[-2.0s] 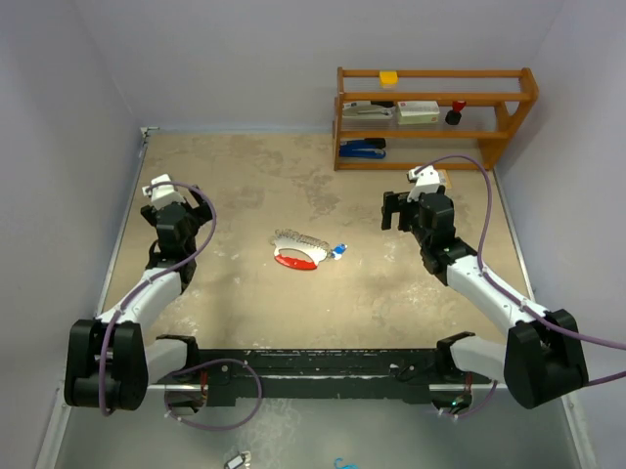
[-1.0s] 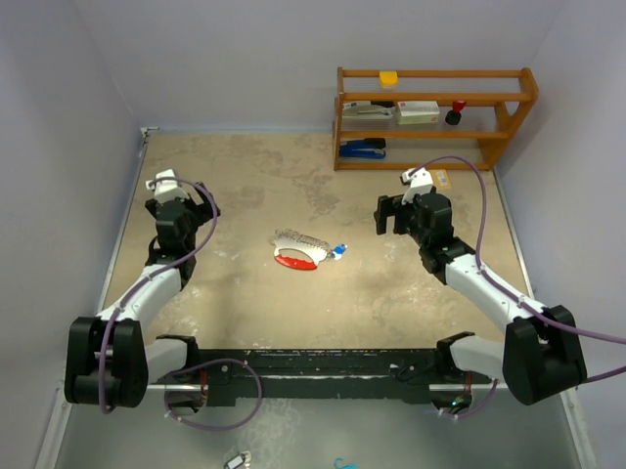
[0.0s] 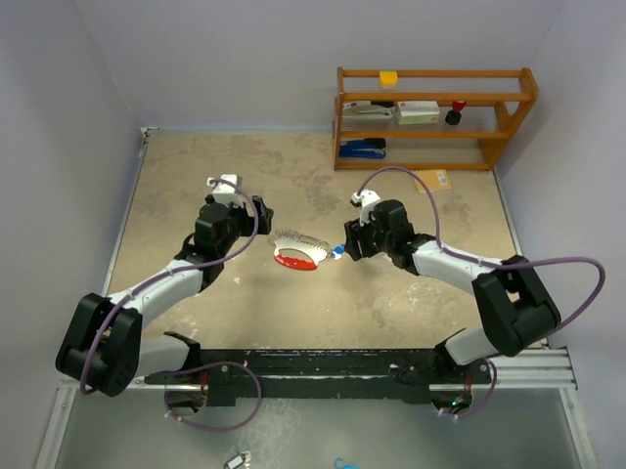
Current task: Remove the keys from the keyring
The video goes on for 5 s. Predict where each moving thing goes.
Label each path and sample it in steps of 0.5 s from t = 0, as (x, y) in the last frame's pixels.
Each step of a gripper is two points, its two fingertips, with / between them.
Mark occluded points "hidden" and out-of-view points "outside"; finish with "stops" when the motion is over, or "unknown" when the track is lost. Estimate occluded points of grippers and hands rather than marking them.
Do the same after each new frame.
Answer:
metal keyring holder with red handle: (299, 250) (299, 250) (298, 250) (298, 249) (299, 248) (300, 246) (305, 237) (326, 211) (330, 195) (332, 195) (326, 201)
robot's left gripper: (241, 209)/(271, 211) (252, 211)/(265, 212) (253, 209)/(258, 210) (252, 209)/(256, 209) (249, 208)/(252, 208) (248, 208)/(251, 208) (248, 195)/(251, 195) (285, 154)/(289, 156) (310, 161)/(315, 169) (320, 163)/(323, 182) (323, 166)/(323, 187)
robot's right gripper: (345, 248)/(360, 240) (332, 255)/(346, 246) (332, 255)/(341, 249) (328, 248)/(336, 242) (330, 250)/(335, 246) (329, 248)/(329, 248) (331, 220)/(331, 219) (326, 185)/(326, 185) (335, 163)/(335, 163) (332, 167)/(332, 167) (326, 177)/(326, 176)

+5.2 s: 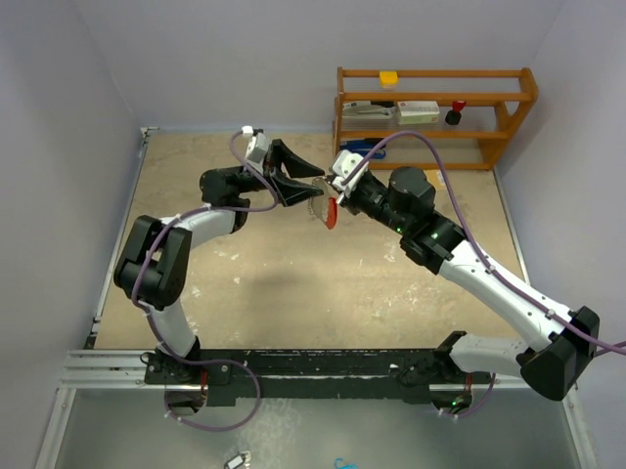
metal keyring holder with red handle: (324, 203) (324, 201) (324, 199) (320, 195) (302, 183) (303, 185) (307, 186) (311, 185) (330, 171) (358, 149) (366, 137)
robot's left gripper: (324, 174)/(323, 191) (326, 185)/(326, 190) (329, 190)/(329, 192) (317, 181)/(317, 183) (298, 170)/(297, 171) (305, 171)/(304, 172) (306, 169)/(306, 170) (312, 170)/(311, 172) (316, 164)/(309, 176) (304, 157)/(297, 169) (301, 147)/(294, 158)
robot's right gripper: (326, 177)/(326, 177) (326, 174)/(326, 174) (321, 169)/(321, 168) (332, 168)/(332, 168) (345, 157)/(346, 156) (322, 177)/(334, 164) (323, 178)/(342, 159) (309, 184)/(321, 170) (315, 175)/(316, 174) (338, 151)/(339, 150) (366, 132)/(367, 132)

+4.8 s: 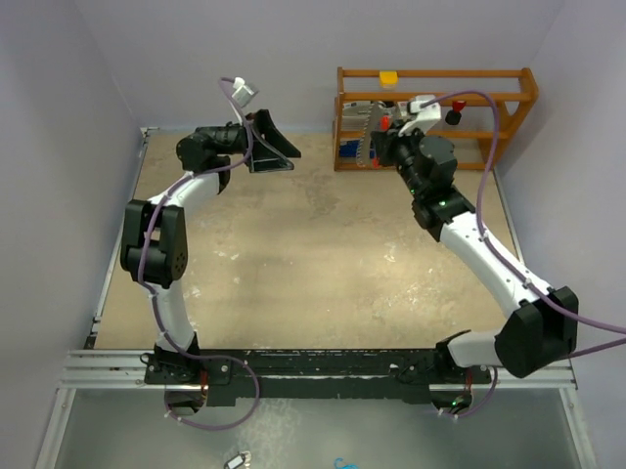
metal keyring holder with red handle: (374, 137) (356, 138) (347, 136) (341, 140) (335, 151) (326, 160) (329, 153) (335, 166) (329, 173) (324, 159) (322, 157)
key with blue tag: hidden (353, 130) (351, 128) (347, 131) (341, 141) (333, 148) (334, 142) (339, 152) (333, 160) (329, 148) (328, 145)
robot's left gripper: (301, 154)/(294, 165) (301, 125)/(292, 136) (233, 49)/(248, 55) (216, 99)/(250, 104) (261, 131)/(293, 146) (280, 130)/(312, 151) (278, 134)/(311, 154) (261, 133)/(298, 152) (280, 135)/(312, 157) (305, 144)/(326, 164) (317, 153)/(322, 159)
robot's right gripper: (373, 132)/(374, 131) (351, 138)/(352, 138) (347, 132)/(347, 132) (345, 131)/(346, 131) (336, 150)/(337, 150) (327, 155)/(328, 154) (324, 152)/(325, 151) (335, 163)/(335, 163) (328, 165)/(329, 165) (324, 153)/(325, 153) (323, 152)/(323, 151)

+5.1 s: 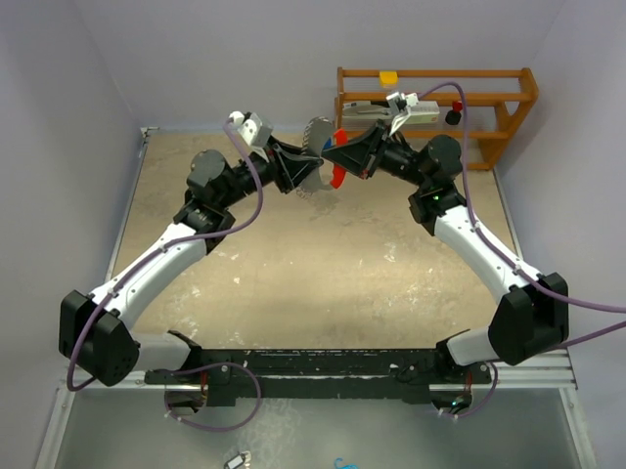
metal keyring holder with red handle: (322, 156) (323, 162) (327, 166) (335, 165) (337, 151) (334, 132) (317, 111) (316, 124) (328, 153) (347, 172) (360, 181)
key with blue tag: (328, 145) (332, 152) (339, 154) (345, 154) hidden hidden hidden hidden hidden (347, 140) hidden
robot's left gripper: (318, 154)/(323, 160) (317, 159)/(321, 165) (315, 166)/(316, 169) (332, 164)/(333, 167) (334, 155)/(334, 157) (333, 129)/(333, 129) (318, 108)/(316, 108) (312, 119)/(311, 120) (311, 148)/(310, 148) (349, 172)/(348, 172) (358, 176)/(358, 176)
robot's right gripper: (323, 151)/(323, 151) (329, 159)/(334, 153) (349, 153)/(361, 141) (353, 157)/(367, 147) (360, 158)/(376, 143) (367, 149)/(385, 137) (364, 139)/(386, 124) (358, 129)/(376, 102) (352, 136)/(361, 107) (351, 138)/(356, 112) (350, 142)/(356, 114)

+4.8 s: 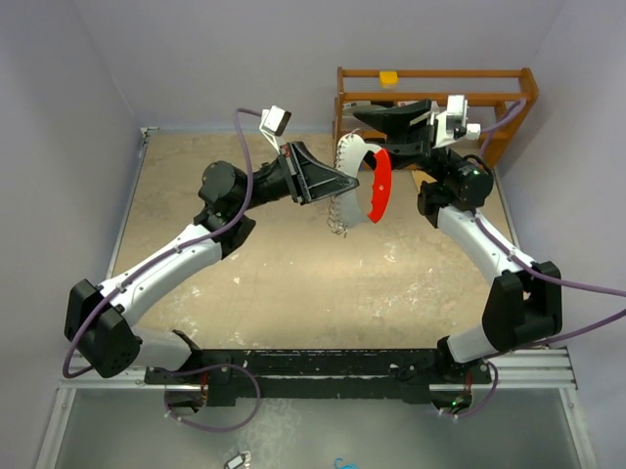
metal keyring holder with red handle: (359, 184) (360, 177) (354, 176) (354, 178) (350, 175) (344, 172) (358, 176) (356, 173) (352, 162) stops
key with blue tag: hidden (363, 162) (354, 163) (353, 168) (351, 162) (347, 157) (360, 167) (358, 164) (353, 153) stops
robot's left gripper: (357, 179)/(357, 179) (358, 172)/(358, 173) (351, 171)/(351, 172) (351, 173)/(351, 174) (347, 171)/(348, 171) (340, 164)/(341, 166) (359, 172)/(360, 173) (350, 168)/(351, 170) (346, 153)/(347, 154) stops
robot's right gripper: (350, 139)/(355, 112) (354, 151)/(360, 122) (354, 148)/(364, 120) (356, 149)/(368, 122) (358, 154)/(370, 127) (356, 156)/(365, 130) (354, 149)/(361, 120) (357, 151)/(361, 120) (352, 148)/(352, 124) stops

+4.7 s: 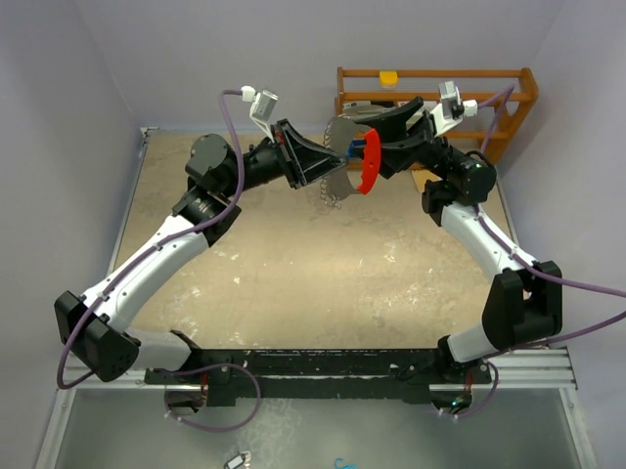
metal keyring holder with red handle: (351, 160) (352, 161) (353, 161) (356, 161) (358, 160) (334, 173) (336, 202) (352, 184) (334, 163) (315, 170) (320, 170)
key with blue tag: (351, 150) (353, 151) (354, 152) (357, 153) (359, 154) (352, 148) (352, 159) (348, 145) (328, 129) hidden hidden
robot's left gripper: (345, 155)/(346, 156) (345, 157)/(346, 158) (348, 156)/(349, 158) (352, 155)/(352, 157) (355, 154)/(356, 155) (329, 165)/(330, 167) (298, 148)/(315, 158) (286, 133)/(302, 142) (286, 128)/(297, 134) (279, 131)/(296, 140) (294, 158)/(310, 175)
robot's right gripper: (352, 148)/(352, 123) (353, 149)/(353, 120) (354, 149)/(353, 120) (354, 148)/(353, 122) (352, 140)/(352, 139) (350, 145)/(350, 145) (351, 164)/(351, 163) (347, 137)/(348, 136) (329, 123)/(330, 123) (323, 152)/(323, 151) (330, 151)/(330, 150)

